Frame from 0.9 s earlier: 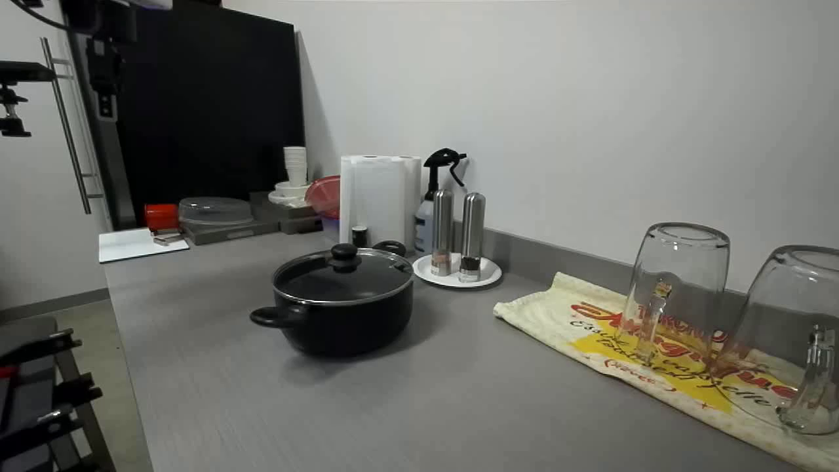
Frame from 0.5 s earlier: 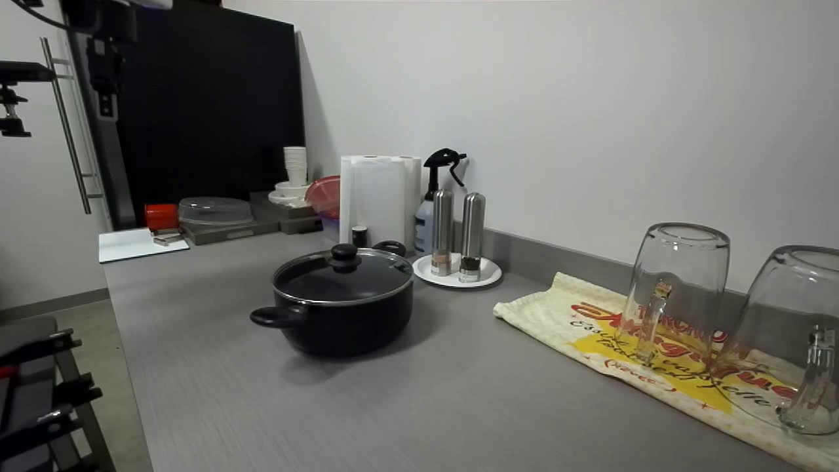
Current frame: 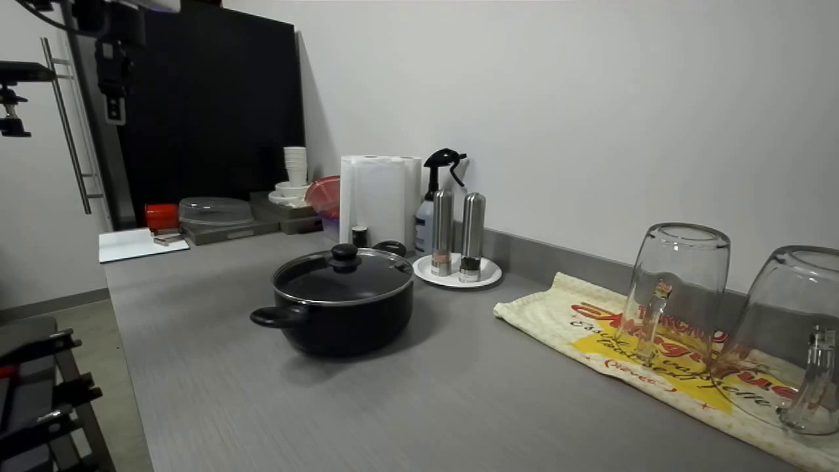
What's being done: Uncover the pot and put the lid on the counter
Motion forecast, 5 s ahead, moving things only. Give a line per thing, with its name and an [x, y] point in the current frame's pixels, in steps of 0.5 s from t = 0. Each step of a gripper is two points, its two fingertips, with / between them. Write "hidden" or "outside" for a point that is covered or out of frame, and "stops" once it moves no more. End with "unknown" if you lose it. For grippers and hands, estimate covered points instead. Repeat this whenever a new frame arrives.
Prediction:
gripper: [118, 121]/[125, 119] [201, 151]/[205, 149] [262, 151]/[262, 152] [305, 150]/[308, 151] [326, 206]/[334, 200] [323, 247]/[332, 236] [330, 251]/[337, 241] [331, 252]/[338, 242] [335, 255]/[343, 244] [336, 260]/[342, 252] [337, 260]/[341, 254]

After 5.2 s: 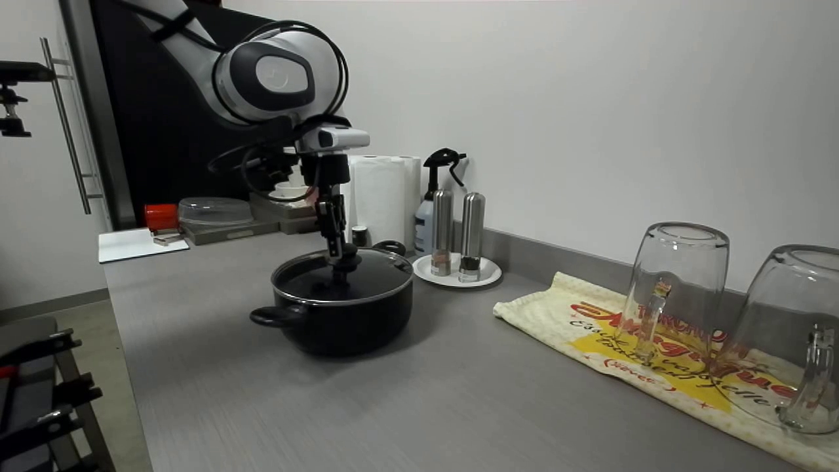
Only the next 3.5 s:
glass pot lid with black knob: [343, 274] [301, 244] [259, 213] [218, 197] [183, 238] [200, 255] [225, 262] [235, 267]
gripper: [337, 260]/[341, 254] [335, 198]/[338, 194] [293, 148]/[293, 146] [215, 187]/[210, 184] [183, 228]/[175, 226] [204, 241]/[198, 239] [225, 251]/[221, 248] [236, 258]/[234, 253]

